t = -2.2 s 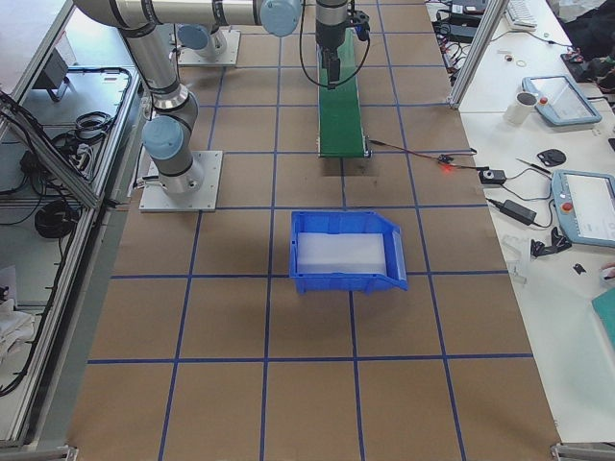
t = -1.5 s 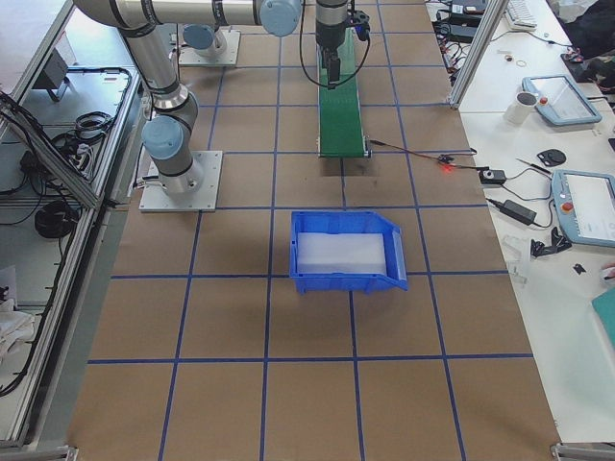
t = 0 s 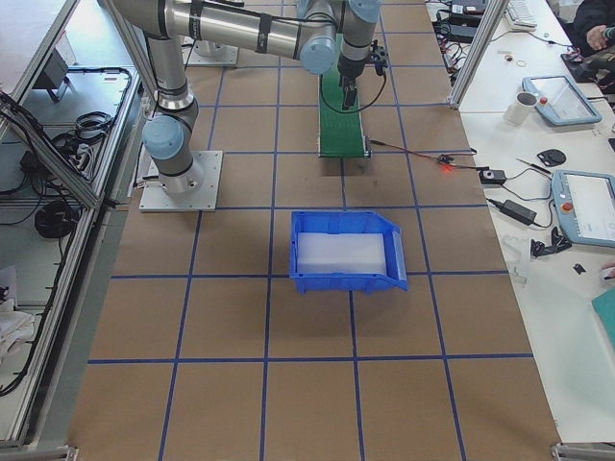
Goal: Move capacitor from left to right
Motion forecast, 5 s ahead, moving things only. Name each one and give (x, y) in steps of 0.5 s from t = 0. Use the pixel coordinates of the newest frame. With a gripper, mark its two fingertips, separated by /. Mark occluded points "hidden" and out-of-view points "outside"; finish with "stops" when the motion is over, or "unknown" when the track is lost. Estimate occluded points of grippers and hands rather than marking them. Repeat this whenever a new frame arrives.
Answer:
robot's left gripper: outside outside outside outside outside outside outside outside outside (342, 15)/(342, 19) (338, 21)/(338, 25)
robot's right gripper: (342, 88)/(345, 110) (343, 99)/(343, 120) (345, 106)/(345, 127) (347, 106)/(346, 128) (348, 106)/(347, 128) (348, 105)/(348, 127) stops

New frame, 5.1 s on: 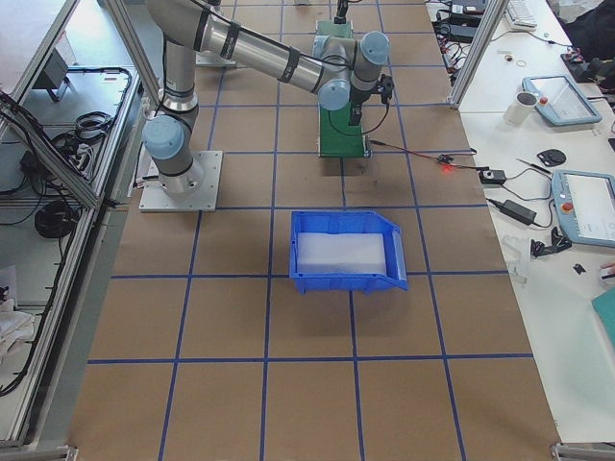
small dark capacitor: (339, 20) (338, 25) (338, 31) (338, 37) (337, 42) hidden hidden hidden hidden hidden hidden
robot's left gripper: (337, 21)/(338, 25) (336, 26)/(337, 30) (334, 29)/(335, 33) (333, 21)/(338, 32) outside outside stops
robot's right gripper: (352, 103)/(351, 125) (352, 109)/(353, 131) (350, 111)/(351, 132) (347, 113)/(347, 135) (343, 113)/(343, 134) (347, 111)/(348, 132) (349, 108)/(352, 130) (351, 105)/(354, 126) (350, 105)/(353, 126) (348, 103)/(350, 125) (345, 101)/(347, 123)

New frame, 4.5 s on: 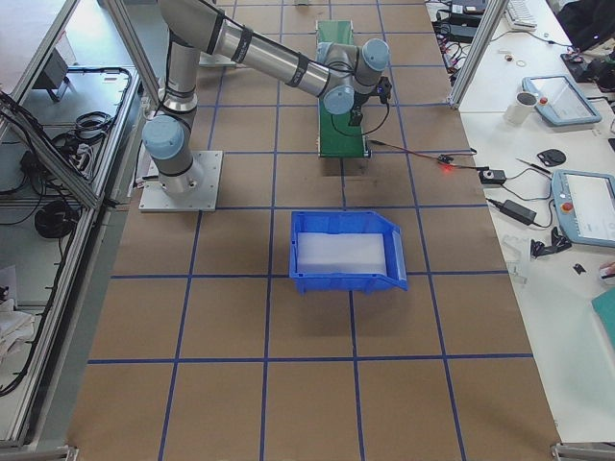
small dark capacitor: hidden hidden hidden hidden hidden (345, 129) (348, 136) (355, 148) (361, 162) (360, 192) (358, 223)
robot's right gripper: (348, 103)/(350, 125) (345, 101)/(347, 123) (344, 101)/(346, 123) (344, 99)/(344, 121) (344, 100)/(344, 122) (339, 115)/(340, 131) (341, 127)/(343, 134) (351, 127)/(353, 134) (357, 164)/(359, 171) (347, 216)/(347, 226) (353, 245)/(352, 254)

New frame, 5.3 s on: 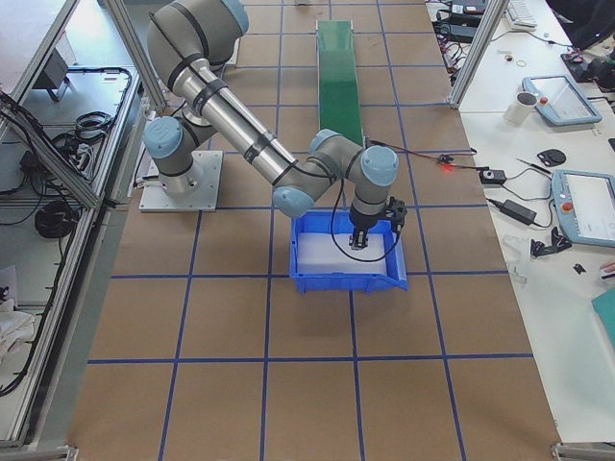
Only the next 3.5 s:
robot's right gripper: (356, 240)/(355, 250) (350, 242)/(350, 251) (347, 241)/(348, 255) (345, 234)/(352, 260) (346, 184)/(348, 208) (350, 136)/(348, 156) (338, 93)/(334, 112) (324, 72)/(321, 93)

